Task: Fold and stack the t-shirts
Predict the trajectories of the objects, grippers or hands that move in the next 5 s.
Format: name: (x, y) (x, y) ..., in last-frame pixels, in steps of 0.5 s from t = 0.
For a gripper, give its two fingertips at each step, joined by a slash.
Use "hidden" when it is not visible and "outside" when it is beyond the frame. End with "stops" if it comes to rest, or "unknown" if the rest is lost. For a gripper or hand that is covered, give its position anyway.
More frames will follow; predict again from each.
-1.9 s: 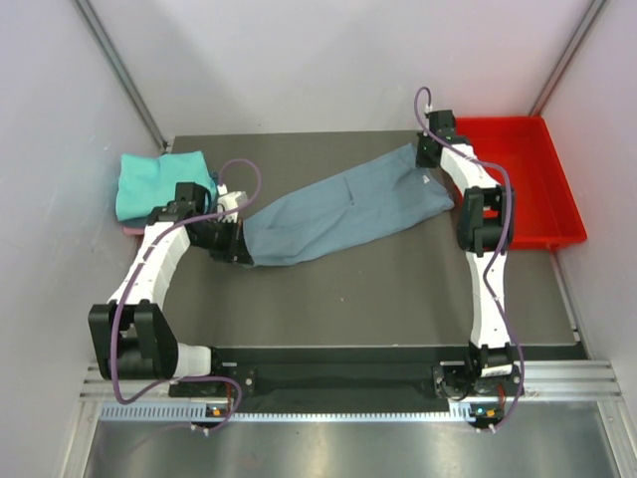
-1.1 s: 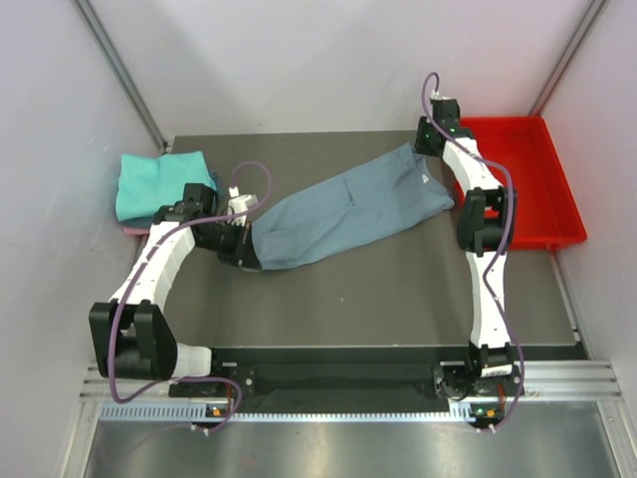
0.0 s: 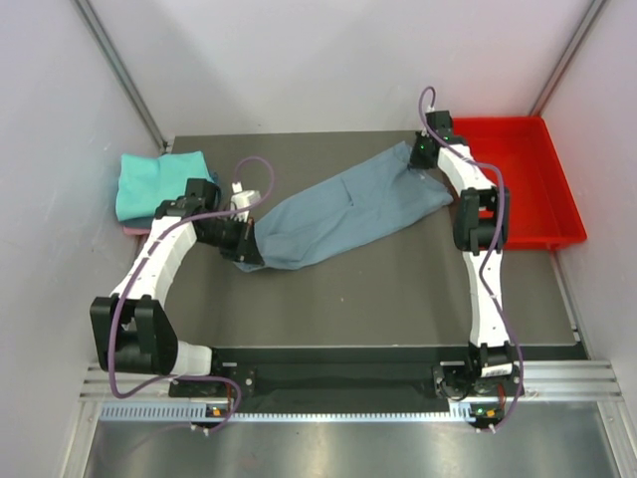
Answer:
grey-blue t-shirt: (349, 209) (344, 213) (341, 218) (340, 222) (338, 226) (339, 227) (339, 227) (339, 227) (345, 223) (351, 229) (353, 233)
robot's left gripper: (265, 265)/(265, 265) (287, 288)/(287, 288) (307, 301)/(307, 301) (321, 317)/(321, 317) (332, 316)/(332, 316) (343, 304)/(343, 304) (348, 297)/(348, 297) (346, 294)/(346, 294) (363, 282)/(363, 282) (388, 303)/(388, 303) (396, 290)/(397, 310)
robot's right gripper: (409, 166)/(409, 167) (400, 159)/(401, 159) (386, 153)/(386, 153) (378, 149)/(378, 149) (359, 151)/(359, 151) (407, 117)/(423, 122) (419, 153)/(430, 160) (407, 169)/(415, 173) (401, 160)/(401, 160) (393, 149)/(393, 149) (399, 145)/(419, 154)

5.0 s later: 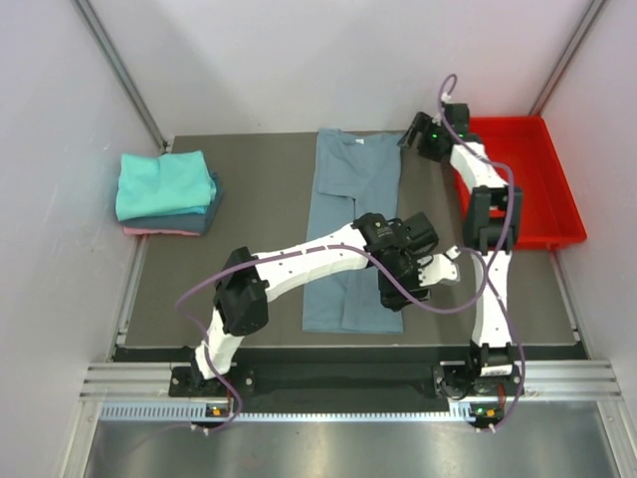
grey-blue t-shirt: (353, 233) (353, 233) (353, 233) (353, 233) (353, 233) (352, 232) (352, 232) (354, 219) (355, 203) (355, 195) (355, 191)
robot's left gripper: (395, 290)/(397, 310) (326, 225)/(342, 237) (289, 287)/(306, 283) (283, 301)/(298, 293) (286, 304)/(301, 294) (290, 314)/(304, 303) (302, 324)/(314, 317) (312, 312)/(312, 312) (318, 240)/(318, 240) (319, 214)/(319, 214) (323, 196)/(323, 196)
robot's right gripper: (400, 145)/(419, 154) (413, 197)/(428, 209) (403, 283)/(418, 296) (392, 305)/(408, 316) (380, 313)/(395, 323) (377, 320)/(386, 326) (382, 322)/(384, 323) (383, 313)/(383, 313) (388, 249)/(389, 249) (383, 218)/(383, 218) (383, 202)/(383, 202)

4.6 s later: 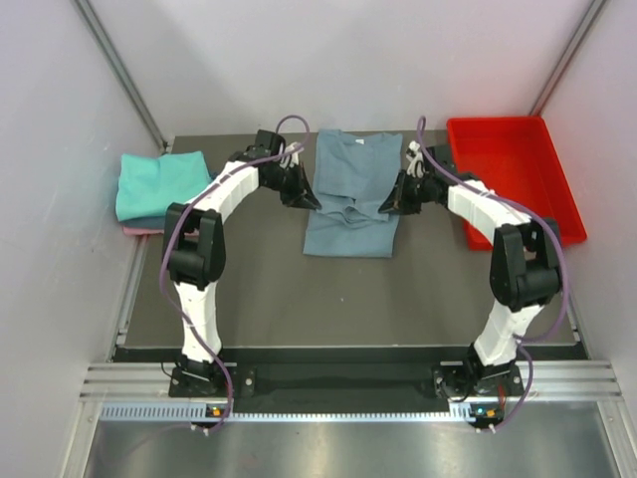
robot's left gripper: (320, 208)/(320, 208) (323, 193)/(323, 193) (315, 188)/(326, 184) (286, 211)/(300, 202) (296, 240)/(309, 228) (301, 242)/(312, 231) (312, 239)/(312, 239) (312, 235)/(312, 235) (318, 225)/(318, 225) (314, 201)/(314, 201) (325, 167)/(325, 167)
robot's right gripper: (381, 211)/(382, 211) (382, 198)/(382, 198) (374, 188)/(388, 193) (392, 212)/(407, 219) (387, 247)/(400, 256) (384, 237)/(394, 244) (385, 240)/(386, 241) (391, 235)/(391, 235) (396, 227)/(396, 227) (392, 204)/(392, 204) (385, 176)/(386, 176)

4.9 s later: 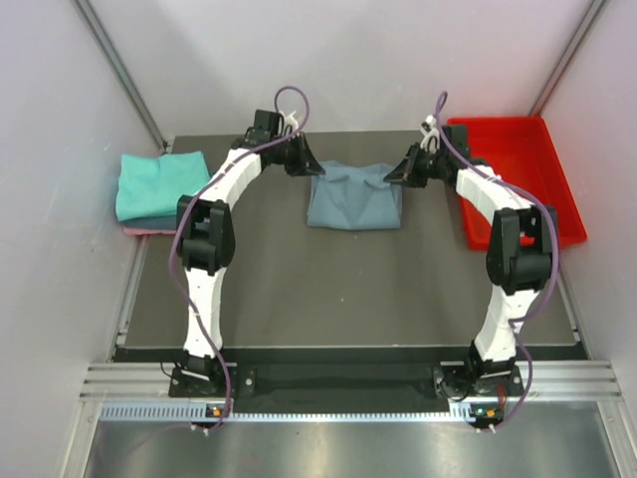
grey-blue t-shirt: (355, 196) (355, 194) (356, 192) (356, 192) (356, 192) (356, 192) (356, 192) (356, 193) (290, 180) (253, 177) (202, 162)
robot's left gripper: (324, 173)/(324, 173) (326, 169)/(326, 169) (317, 157)/(329, 155) (303, 158)/(322, 153) (300, 187)/(315, 177) (314, 193)/(326, 181) (327, 195)/(331, 190) (327, 194)/(328, 193) (270, 166)/(271, 165) (240, 167)/(241, 167) (193, 146)/(194, 146)
robot's right gripper: (386, 180)/(386, 180) (390, 177)/(390, 177) (393, 161)/(404, 167) (392, 155)/(403, 162) (372, 178)/(383, 184) (368, 184)/(380, 190) (368, 184)/(380, 190) (370, 180)/(384, 186) (399, 163)/(416, 168) (401, 178)/(418, 184) (402, 180)/(418, 186)

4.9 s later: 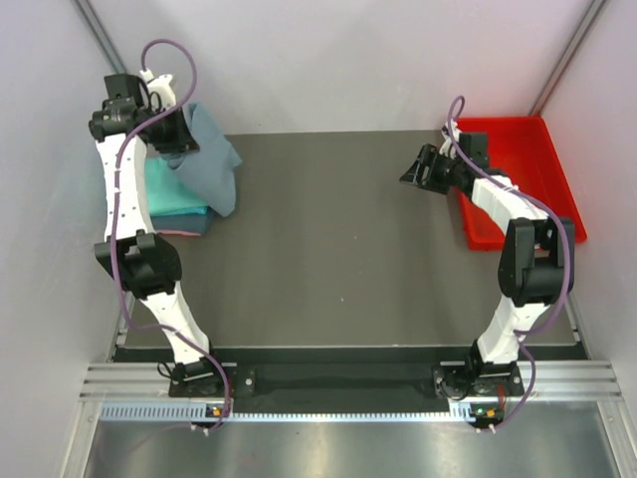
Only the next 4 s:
grey-blue t-shirt: (204, 162) (187, 156) (179, 158) (176, 160) (174, 166) (170, 170) (164, 170) (160, 172) (158, 172)
robot's left gripper: (197, 148)/(199, 148) (171, 139)/(173, 138) (155, 145)/(157, 145) (143, 147)/(144, 147) (135, 149)/(136, 149) (125, 159)/(127, 160) (118, 162)/(130, 165) (164, 104)/(197, 116) (213, 152)/(248, 153)
robot's right gripper: (402, 180)/(418, 185) (403, 182)/(419, 187) (403, 184)/(419, 189) (403, 186)/(420, 191) (403, 186)/(419, 191) (403, 188)/(419, 194) (404, 191)/(420, 196) (406, 188)/(426, 193) (444, 171)/(480, 175)

